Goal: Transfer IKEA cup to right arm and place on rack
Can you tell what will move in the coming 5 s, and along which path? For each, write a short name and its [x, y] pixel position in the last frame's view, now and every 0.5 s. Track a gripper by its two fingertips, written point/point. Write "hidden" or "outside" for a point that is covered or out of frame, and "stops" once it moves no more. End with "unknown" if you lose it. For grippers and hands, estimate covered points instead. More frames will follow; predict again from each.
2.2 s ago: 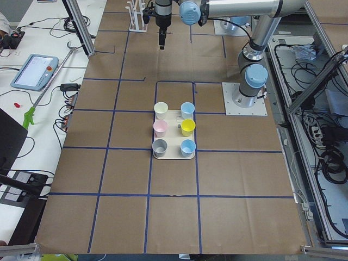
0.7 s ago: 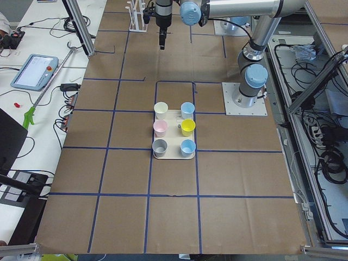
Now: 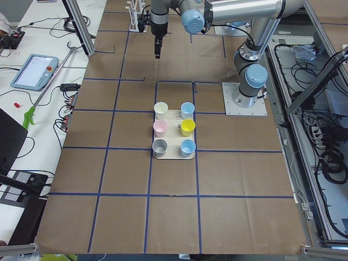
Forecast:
cream plastic cup: [161, 110] [161, 110] [161, 110] [161, 110] [161, 110] [161, 110] [161, 110] [161, 110] [162, 111] [162, 111] [151, 99]
robot's left gripper: [158, 59]/[159, 48] [158, 77]/[158, 64] [159, 90]/[158, 77] [158, 100]/[157, 87] [159, 106]/[158, 93] [161, 108]/[160, 96] [162, 109]/[161, 97] [162, 109]/[161, 99] [162, 105]/[162, 103] [162, 105]/[162, 104] [155, 98]/[155, 98]

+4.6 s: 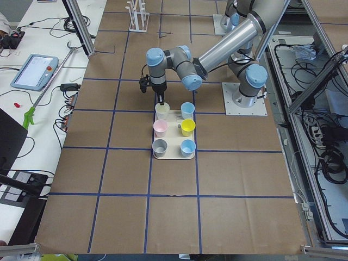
cream plastic cup: [162, 111] [150, 97] [137, 82] [129, 64] [120, 45] [126, 32] [134, 21] [141, 19] [144, 18] stops
robot's left gripper: [162, 104]/[162, 104] [153, 96]/[153, 96] [139, 76]/[139, 75] [130, 56]/[131, 56] [125, 40]/[126, 40] [130, 31]/[131, 30] [142, 19]/[142, 19] [150, 19]/[150, 19] [152, 18]/[152, 18] stops
robot's right gripper: outside outside [159, 0]/outside [153, 0]/outside outside/[156, 1] outside/[157, 1] outside/[155, 5] outside/[152, 10] [143, 6]/[149, 19] [142, 9]/[148, 22] [140, 10]/[146, 23]

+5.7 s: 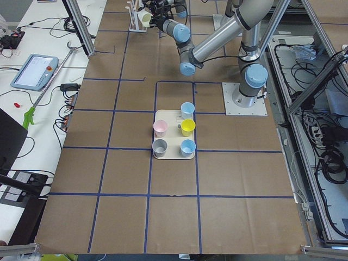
cream plastic cup: [145, 18] [145, 18] [146, 18] [146, 18] [141, 12] [137, 7] [133, 2] hidden hidden [125, 1] [128, 5]
robot's left gripper: [152, 18]/[153, 18] [152, 18]/[152, 18] [151, 18]/[153, 17] [146, 20]/[156, 16] [141, 28]/[153, 22] [130, 37]/[141, 29] [113, 50]/[121, 39] [121, 64]/[124, 53] [141, 62]/[142, 51] [148, 54]/[148, 44] [156, 58]/[156, 47]
robot's right gripper: [139, 12]/[146, 25] [140, 14]/[144, 24] [140, 14]/[144, 24] [140, 14]/[144, 24] [138, 12]/[142, 21] [131, 1]/[135, 11] outside outside outside outside [123, 3]/outside

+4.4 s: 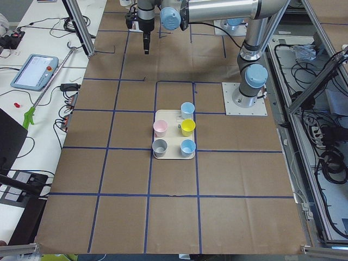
cream plastic cup: [125, 1] [127, 5] [128, 8] [128, 12] stops
light blue plastic cup: [188, 110] [188, 110] [188, 110] [188, 110] [188, 110] [188, 110] [188, 110] [188, 110] [187, 111] [186, 111] [176, 106]
robot's left gripper: [147, 55]/[147, 44] [154, 56]/[155, 45] [166, 73]/[166, 62] [180, 90]/[180, 78] [187, 97]/[187, 85] [187, 103]/[187, 91] [186, 107]/[186, 95] [186, 109]/[186, 97] [187, 109]/[186, 100] [186, 106]/[186, 105] [181, 106]/[181, 105]
robot's right gripper: outside [123, 3]/outside [123, 4]/outside outside outside outside outside outside outside/[143, 1] outside/[144, 4] outside/[145, 5]

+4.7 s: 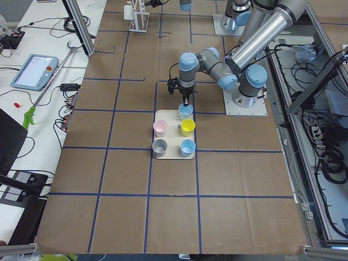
light blue plastic cup: [185, 111] [169, 101] [152, 91] [135, 76] [118, 49] [119, 36] [121, 25] [129, 15] [130, 13] stops
robot's left gripper: [185, 106]/[185, 106] [175, 104]/[175, 104] [155, 88]/[155, 88] [136, 70]/[136, 70] [121, 44]/[121, 44] [124, 25]/[124, 24] [128, 21]/[128, 21] [135, 14]/[135, 14] [139, 9]/[139, 9] stops
robot's right gripper: outside/[145, 5] outside/[145, 5] outside/[145, 5] outside/[145, 5] outside/[146, 6] outside/[146, 7] outside/[145, 9] outside/[143, 12] [137, 0]/[142, 15] [135, 0]/[140, 15] [132, 1]/[137, 15]

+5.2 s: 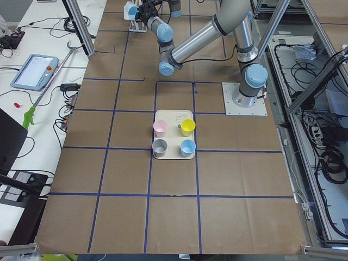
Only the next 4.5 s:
light blue plastic cup: [132, 11] [132, 11] [132, 11] [132, 11] [132, 11] [132, 11] [132, 11] [129, 6] [127, 2] hidden
robot's left gripper: [139, 9]/[139, 9] [139, 9]/[139, 9] [139, 9]/[139, 9] [139, 9]/[139, 9] [139, 9]/[139, 9] [137, 10]/[140, 8] [133, 13]/[143, 7] [127, 21]/[140, 13] [117, 31]/[129, 20] [106, 50]/[112, 37]
robot's right gripper: [131, 1]/[136, 16] [130, 2]/[135, 17] [129, 3]/[134, 18] [129, 3]/[134, 18] [129, 6]/[132, 17] [129, 6]/[133, 17] [129, 6]/[133, 16] [127, 3]/[131, 13] outside/[126, 3] outside

